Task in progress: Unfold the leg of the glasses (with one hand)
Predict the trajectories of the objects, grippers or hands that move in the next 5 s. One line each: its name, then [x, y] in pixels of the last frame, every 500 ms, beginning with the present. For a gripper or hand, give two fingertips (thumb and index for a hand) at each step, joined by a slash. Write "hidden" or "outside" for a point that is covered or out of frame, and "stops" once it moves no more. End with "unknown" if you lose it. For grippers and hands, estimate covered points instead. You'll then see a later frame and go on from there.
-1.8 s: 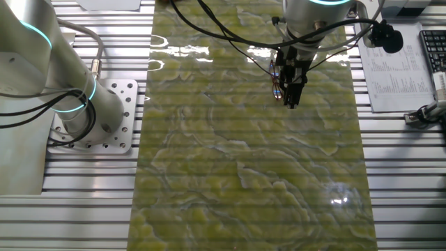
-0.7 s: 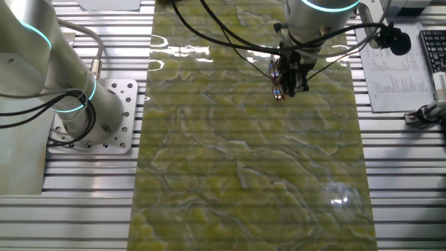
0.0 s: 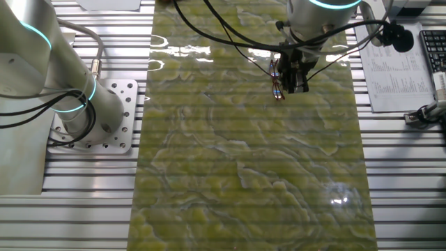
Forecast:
gripper: [283, 88]/[283, 88] [283, 88]/[283, 88] [285, 88]/[285, 88] [288, 87]/[288, 87] [287, 83]/[287, 83] [288, 83]/[288, 83] [294, 83]/[294, 83] [299, 77]/[299, 77] [301, 72]/[301, 72] [301, 72]/[301, 72] [295, 70]/[301, 74]

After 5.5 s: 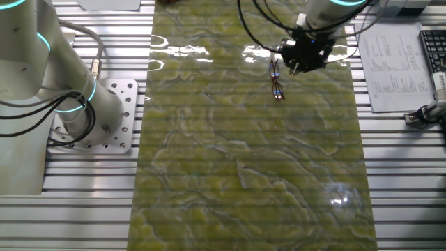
gripper: [291, 74]/[293, 74] [287, 78]/[287, 78] [285, 79]/[285, 79] [284, 80]/[284, 80] [278, 82]/[279, 82] [274, 82]/[279, 82] [276, 83]/[276, 83] [276, 82]/[283, 81] [274, 83]/[280, 82] stops

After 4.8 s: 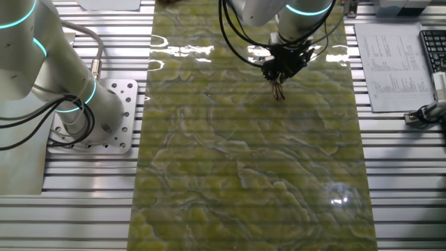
human hand: outside outside outside outside outside outside [209, 1]/[201, 6] [241, 19]/[233, 25] [274, 41]/[266, 48] [277, 52]/[269, 59] [278, 54]/[270, 62]
gripper: [272, 84]/[279, 83] [270, 85]/[277, 84] [270, 85]/[277, 84] [271, 85]/[275, 84] [274, 84]/[274, 84] [276, 82]/[276, 82] [278, 76]/[278, 76] [280, 73]/[280, 73] [281, 72]/[281, 72] stops

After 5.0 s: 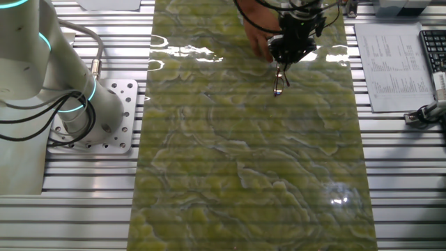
red-framed glasses: [280, 76] [280, 78] [279, 76] [280, 74] [280, 72] [281, 70] [281, 70] [281, 69] [281, 68] stops
gripper: [283, 70]/[283, 70] [283, 68]/[283, 68] [283, 67]/[283, 67] [283, 66]/[283, 66] [284, 63]/[284, 63] [283, 63]/[284, 63] [283, 61]/[283, 61] [283, 60]/[283, 60] [283, 56]/[283, 56] [282, 54]/[283, 54] [283, 53]/[283, 53]

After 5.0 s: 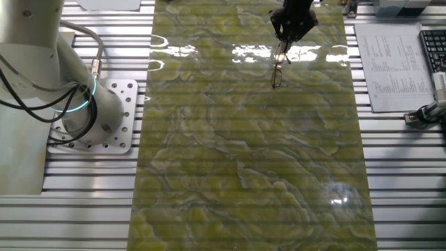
gripper: [283, 53]/[283, 53] [283, 51]/[284, 51] [284, 49]/[284, 49] [284, 50]/[285, 50] [283, 49]/[284, 49] [282, 48]/[282, 48] [282, 48]/[282, 48] [281, 49]/[282, 49] [280, 49]/[283, 49] [279, 48]/[286, 48] [281, 60]/[288, 61]

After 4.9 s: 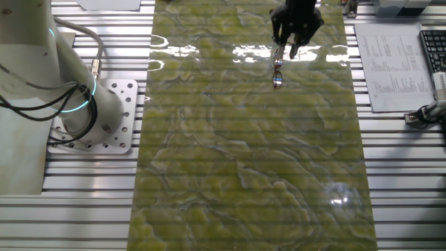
gripper: [281, 58]/[289, 58] [280, 69]/[288, 70] [281, 76]/[288, 78] [281, 73]/[288, 76] [279, 65]/[286, 68] [283, 67]/[289, 70] [283, 67]/[289, 69] [282, 64]/[289, 66] [281, 62]/[287, 64] [280, 63]/[286, 66] [278, 67]/[284, 69]

